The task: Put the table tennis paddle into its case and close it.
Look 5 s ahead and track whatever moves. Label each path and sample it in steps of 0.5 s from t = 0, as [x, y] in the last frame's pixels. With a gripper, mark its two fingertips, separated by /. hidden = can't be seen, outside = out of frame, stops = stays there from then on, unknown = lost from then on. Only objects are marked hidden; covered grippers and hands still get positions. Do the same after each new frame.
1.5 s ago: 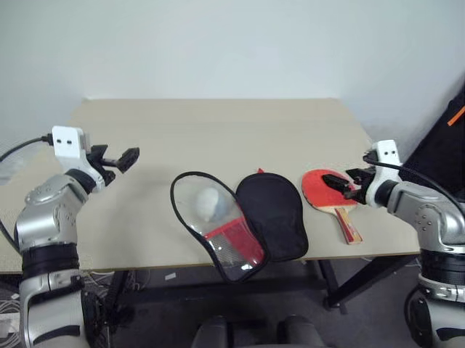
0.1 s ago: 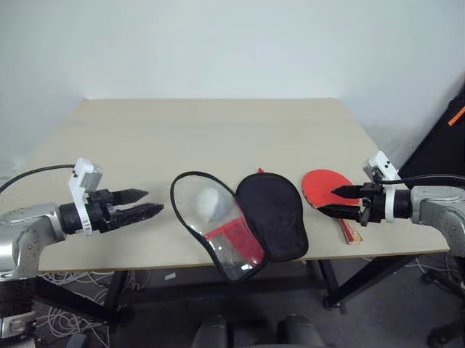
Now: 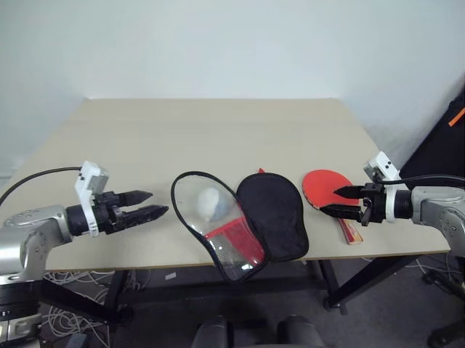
red table tennis paddle: [331, 200] [334, 199] [336, 198] [339, 196] [309, 198] [280, 200] [272, 202] [267, 203] stops
left gripper: [169, 208]/[153, 194] [176, 205]/[159, 191] [183, 203]/[165, 189] [188, 201]/[170, 186] [188, 202]/[170, 188] [188, 204]/[170, 190] [188, 206]/[169, 192] [187, 207]/[169, 192] [187, 207]/[169, 192] [187, 207]/[169, 192] [167, 201]/[150, 188]
right gripper: [319, 209]/[333, 191] [327, 211]/[342, 198] [335, 213]/[350, 204] [341, 215]/[357, 210] [316, 218]/[330, 212] [291, 221]/[303, 214] [281, 223]/[294, 216] [277, 224]/[290, 217] [278, 224]/[291, 217] [276, 225]/[290, 219] [284, 198]/[306, 191]

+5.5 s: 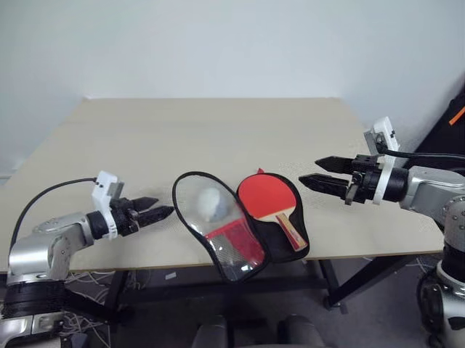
red table tennis paddle: [270, 205] [272, 205] [275, 206] [276, 206] [276, 206] [277, 206] [278, 206] [280, 205] [276, 211] [273, 216] [272, 223]
red and black paddle case: [240, 223] [262, 211] [275, 214] [277, 215] [277, 215] [278, 215] [279, 215] [280, 215] [277, 220] [273, 226] [272, 234]
white and blue plush keychain: [211, 204] [216, 205] [217, 205] [217, 203] [217, 203] [217, 203] [219, 202] [222, 201] [221, 203] [219, 205] [218, 208]
left gripper: [174, 208]/[159, 199] [229, 194]/[223, 186] [263, 183]/[258, 175] [259, 221]/[254, 217] [262, 235]/[259, 232] [271, 239]/[267, 236] [278, 237]/[275, 234] [286, 233]/[283, 231] [275, 245]/[271, 242] [263, 256]/[260, 253] [259, 267]/[256, 264]
right gripper: [299, 178]/[315, 162] [310, 186]/[325, 167] [325, 178]/[341, 158] [321, 179]/[338, 159] [316, 181]/[332, 161] [309, 181]/[326, 162] [301, 181]/[319, 163] [295, 181]/[313, 164] [293, 180]/[312, 164] [291, 179]/[310, 164] [288, 180]/[307, 165]

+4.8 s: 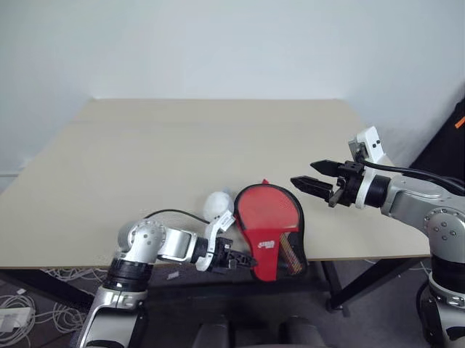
red table tennis paddle: [271, 220] [272, 226] [274, 232] [272, 232] stops
red and black paddle case: [271, 231] [273, 238] [275, 244] [272, 246] stops
white and blue plush keychain: [219, 207] [217, 208] [214, 210] [213, 210] [213, 211] [213, 210] [212, 211] [214, 212] [216, 211] [219, 210] [219, 196]
left gripper: [258, 264]/[255, 261] [261, 271]/[258, 268] [264, 278]/[260, 274] [245, 229]/[236, 221] [231, 208]/[216, 198] [225, 212]/[206, 202] [220, 205]/[204, 201] [219, 201]/[206, 201] [221, 203]/[209, 203] [223, 206]/[211, 205] [223, 193]/[211, 193]
right gripper: [290, 179]/[310, 164] [285, 181]/[304, 166] [280, 183]/[299, 167] [270, 186]/[288, 171] [261, 188]/[274, 178] [254, 193]/[259, 189] [249, 204]/[254, 201] [245, 212]/[249, 210] [247, 211]/[251, 209] [248, 209]/[253, 207] [249, 207]/[253, 205]

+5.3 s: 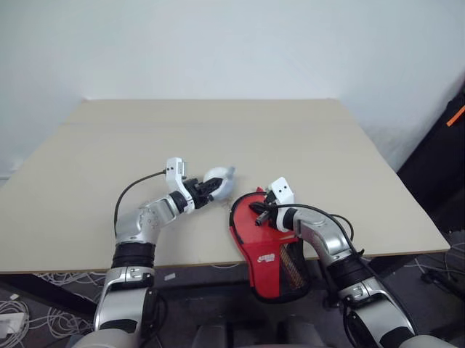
white and blue plush keychain: [219, 183] [235, 173] [264, 162] [278, 176] [273, 194] [282, 201] [284, 202] [283, 201] [281, 200] [279, 193] [281, 184]
left gripper: [222, 179]/[211, 180] [239, 169]/[226, 170] [268, 157]/[256, 159] [282, 174]/[270, 171] [280, 194]/[267, 186] [285, 194]/[272, 182] [259, 216]/[256, 213] [268, 224]/[265, 221] [275, 223]/[271, 220] [278, 219]/[274, 216] [277, 218]/[273, 216]
right gripper: [248, 205]/[253, 203] [248, 207]/[253, 205] [248, 207]/[253, 205] [253, 213]/[257, 210] [261, 219]/[265, 216] [279, 206]/[283, 202] [280, 188]/[291, 175] [274, 196]/[288, 181] [272, 200]/[285, 188] [274, 191]/[284, 184] [277, 182]/[286, 178]

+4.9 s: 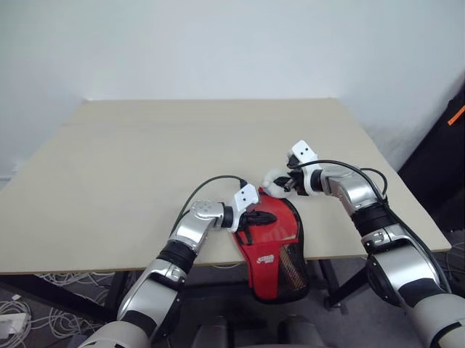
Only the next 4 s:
white and blue plush keychain: [278, 183] [296, 187] [315, 200] [335, 224] [343, 260] [347, 302] [347, 323] [317, 311] hidden
right gripper: [273, 181]/[283, 178] [291, 184]/[299, 181] [310, 198]/[318, 192] [331, 223]/[336, 215] [338, 260]/[341, 250] [343, 302]/[345, 290] [344, 327]/[346, 314] [341, 326]/[333, 289] [331, 303]/[320, 250]

